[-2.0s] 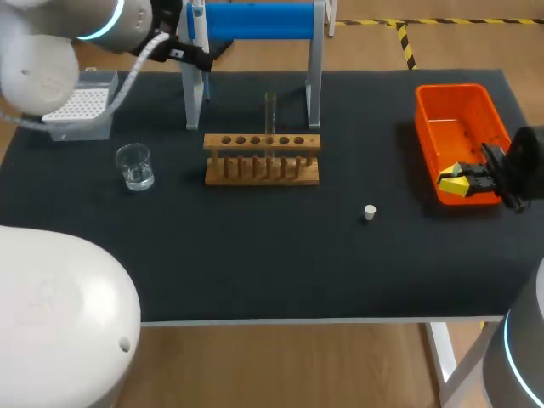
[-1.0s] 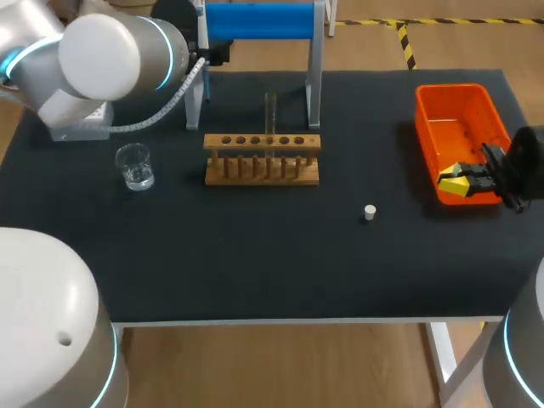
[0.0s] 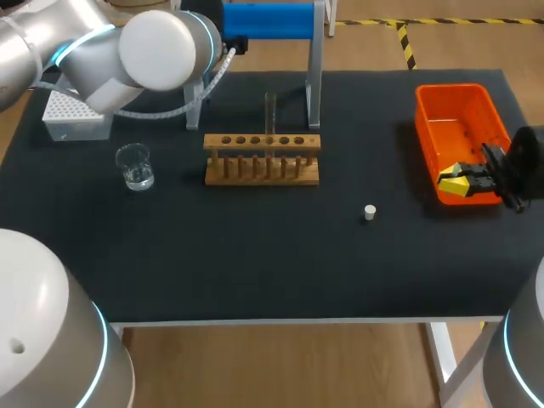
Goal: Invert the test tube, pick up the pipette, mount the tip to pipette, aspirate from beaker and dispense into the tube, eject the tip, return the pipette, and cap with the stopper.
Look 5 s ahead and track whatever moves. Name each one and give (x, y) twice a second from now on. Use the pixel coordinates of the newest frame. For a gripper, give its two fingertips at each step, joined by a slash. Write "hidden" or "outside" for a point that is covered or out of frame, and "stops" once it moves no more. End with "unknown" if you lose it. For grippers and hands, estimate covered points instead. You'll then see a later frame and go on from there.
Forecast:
white and blue pipette: (202, 43) (202, 43) (202, 43) (202, 43) (202, 43) (202, 43) (202, 43) (202, 43) (202, 41) (202, 36) (202, 31)
robot's left gripper: (198, 37)/(238, 39) (192, 33)/(232, 34) (191, 28)/(224, 29) (190, 26)/(221, 27) (191, 22)/(216, 23) (190, 24)/(214, 24) (192, 23)/(214, 23) (189, 23)/(214, 23) (195, 25)/(211, 25) (200, 25)/(211, 25) (197, 10)/(208, 11)

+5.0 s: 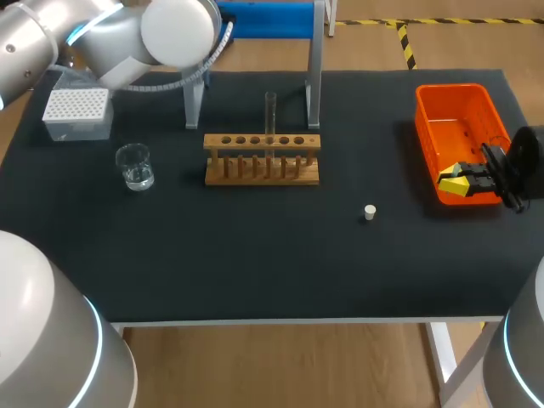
white and blue pipette: (202, 31) (191, 23) (180, 15) (165, 11) (166, 16) (171, 24) (183, 33) (228, 44) (273, 56) (291, 54) (303, 49)
robot's left gripper: (197, 10)/(208, 11) outside outside outside outside outside (190, 7)/(190, 12) (240, 27)/(241, 34) (283, 30)/(285, 38) (308, 27)/(310, 35) (314, 21)/(316, 29)

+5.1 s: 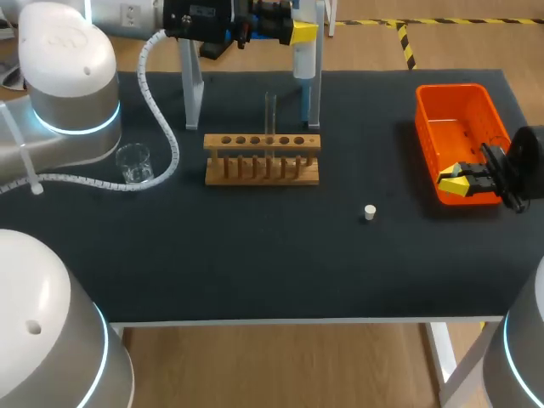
translucent blue pipette tip: (454, 178) (454, 178) (454, 178) (454, 178) (454, 178) (454, 178) (454, 177) (433, 169) (383, 148) (342, 137) (307, 132)
robot's left gripper: (316, 20)/(317, 28) (325, 20)/(327, 28) (326, 21)/(328, 30) (325, 17)/(327, 27) (316, 15)/(320, 23) stops
robot's right gripper: (437, 183)/(435, 180) (437, 183)/(435, 180) (437, 183)/(435, 180) (437, 183)/(435, 180) (436, 183)/(435, 180) (437, 183)/(435, 180) (437, 183)/(435, 180) (418, 175)/(417, 172) (365, 151)/(364, 149) (320, 143)/(319, 141) (293, 139)/(292, 136)

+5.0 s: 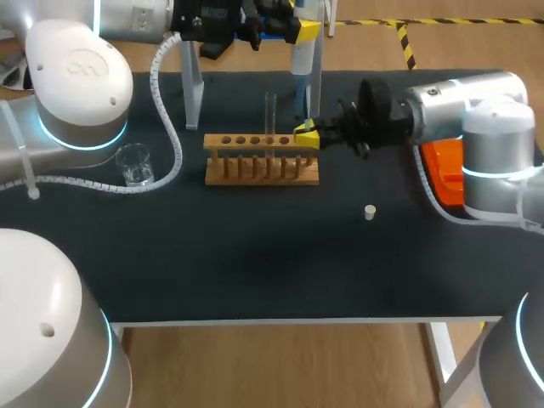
translucent blue pipette tip: (307, 132) (296, 128) (293, 123) (295, 130) (295, 126) stops
robot's right gripper: (293, 139)/(292, 136) (281, 135)/(280, 133) (278, 127)/(277, 124) (280, 138)/(279, 135) (279, 131)/(279, 129) stops

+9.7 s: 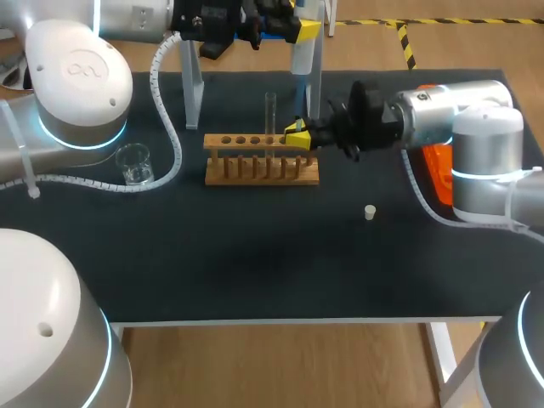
translucent blue pipette tip: (298, 132) (298, 126) (298, 131) (296, 126) (295, 124) (295, 122) (296, 119) (295, 126) stops
robot's right gripper: (283, 139)/(282, 136) (282, 132)/(281, 129) (283, 138)/(282, 135) (280, 132)/(279, 129) (279, 130)/(278, 127) (279, 127)/(278, 125) (281, 118)/(280, 115) (283, 123)/(280, 117) (296, 158)/(283, 127) (321, 176)/(306, 142) (327, 187)/(313, 150)

